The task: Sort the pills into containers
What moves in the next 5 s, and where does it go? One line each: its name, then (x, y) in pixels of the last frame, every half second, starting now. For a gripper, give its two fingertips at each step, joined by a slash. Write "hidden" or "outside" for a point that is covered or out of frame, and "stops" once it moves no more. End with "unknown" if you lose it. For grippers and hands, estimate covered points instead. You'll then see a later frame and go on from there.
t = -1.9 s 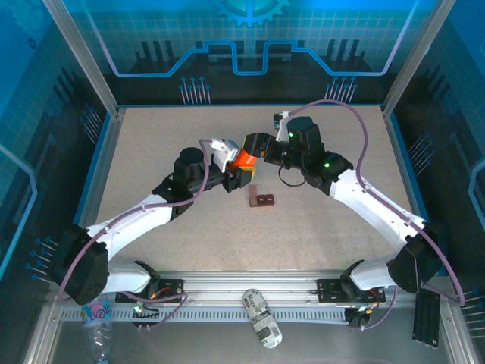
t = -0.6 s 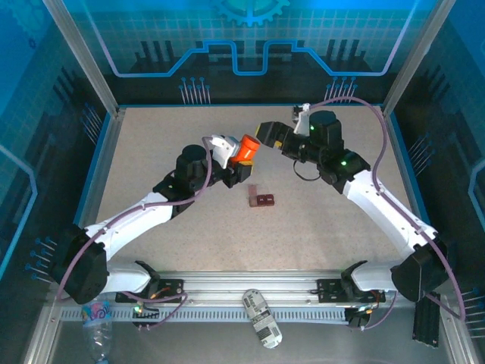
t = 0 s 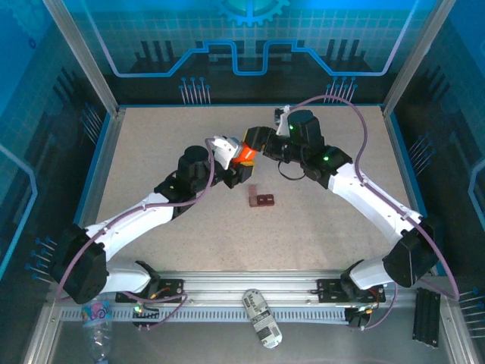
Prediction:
robot's left gripper: (243, 153)/(253, 163) (245, 154)/(254, 163) (248, 155)/(256, 164) (243, 150)/(254, 160) (244, 151)/(255, 161) (245, 153)/(255, 163) (250, 155)/(258, 165) (245, 150)/(255, 161) (245, 150)/(255, 161) (247, 153)/(257, 164) (253, 158)/(261, 169)
robot's right gripper: (245, 137)/(255, 143) (248, 139)/(254, 140) (257, 134)/(268, 135) (259, 131)/(274, 142) (247, 137)/(257, 143) (250, 139)/(256, 142) (256, 137)/(263, 138) (256, 122)/(272, 132) (247, 135)/(259, 141) (250, 137)/(257, 140) (256, 138)/(263, 137)

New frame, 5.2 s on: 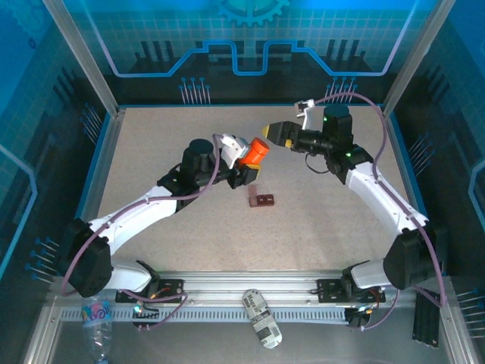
robot's right gripper: (264, 131)/(275, 135) (259, 137)/(275, 146) (254, 142)/(262, 147) (257, 144)/(263, 145) (259, 148)/(264, 145) (258, 147)/(265, 144) (264, 135)/(279, 141) (254, 142)/(269, 151) (256, 144)/(264, 147) (258, 149)/(263, 146) (257, 148)/(266, 144)

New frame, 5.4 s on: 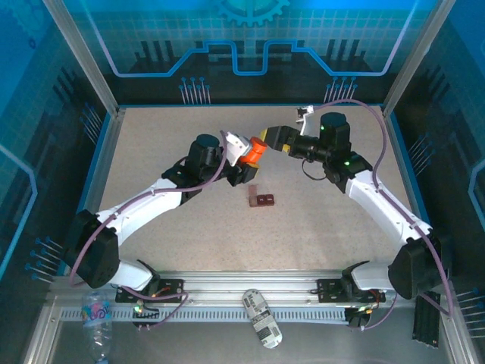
orange pill bottle: (250, 158) (250, 160) (250, 161) (253, 163) (253, 164) (250, 163) (247, 162) (244, 162) (241, 161) (238, 161) (237, 167)
orange bottle cap: (258, 145) (258, 148) (258, 149) (262, 151) (271, 152) (288, 152) (302, 158) (309, 171) (313, 177) stops
robot's left gripper: (248, 157)/(257, 167) (249, 158)/(258, 168) (249, 158)/(258, 168) (249, 159)/(258, 170) (259, 163)/(266, 174) (257, 163)/(265, 173) (247, 160)/(256, 170) (244, 161)/(253, 171) (242, 159)/(252, 169) (239, 158)/(249, 168) (237, 165)/(247, 174)
robot's right gripper: (262, 135)/(274, 140) (254, 140)/(269, 148) (254, 141)/(265, 147) (257, 142)/(264, 146) (267, 143)/(271, 141) (281, 134)/(287, 135) (302, 158)/(312, 161) (310, 168)/(321, 171) (303, 170)/(326, 178) (315, 153)/(341, 162) (309, 158)/(335, 165)

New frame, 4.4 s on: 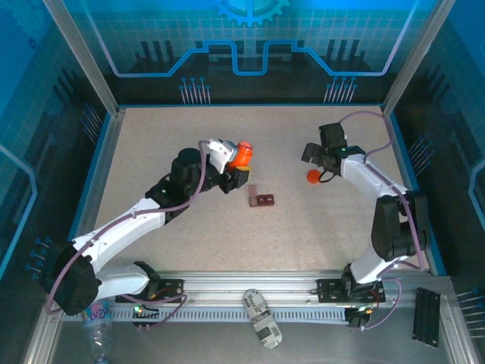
orange pill bottle: (239, 160) (237, 165) (236, 175) (236, 188) (238, 197) (241, 202) stops
robot's left gripper: (240, 158)/(250, 168) (238, 163)/(248, 173) (235, 172)/(245, 181) (235, 188)/(244, 196) (235, 199)/(244, 206) (237, 207)/(246, 214) (238, 209)/(247, 217) (241, 208)/(249, 215) (240, 209)/(249, 217) (237, 213)/(246, 220) (237, 208)/(246, 216)
robot's right gripper: (310, 156)/(335, 165) (315, 154)/(342, 161) (286, 177)/(306, 181) (274, 194)/(289, 195) (268, 195)/(282, 194) stops

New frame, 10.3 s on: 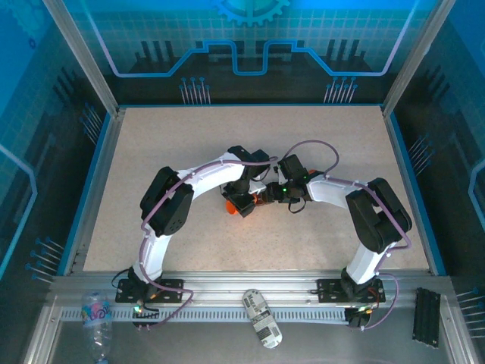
orange pill bottle: (242, 203) (241, 204) (240, 206) (239, 207) (238, 207) (242, 196) (245, 176) (247, 159) (248, 154) (247, 158) (247, 161)
robot's left gripper: (233, 206)/(242, 215) (233, 206)/(242, 215) (233, 207)/(241, 216) (231, 208)/(240, 217) (232, 208)/(241, 217) (235, 196)/(244, 205) (239, 179)/(249, 188) (250, 152)/(261, 162) (248, 150)/(258, 162) (249, 153)/(259, 166) (249, 154)/(259, 166)
robot's right gripper: (266, 197)/(279, 197) (266, 197)/(279, 197) (266, 197)/(279, 197) (265, 197)/(279, 197) (265, 196)/(279, 197) (266, 195)/(280, 195) (278, 174)/(295, 177) (296, 169)/(316, 173) (301, 170)/(320, 173) (304, 173)/(321, 176) (307, 174)/(319, 176)

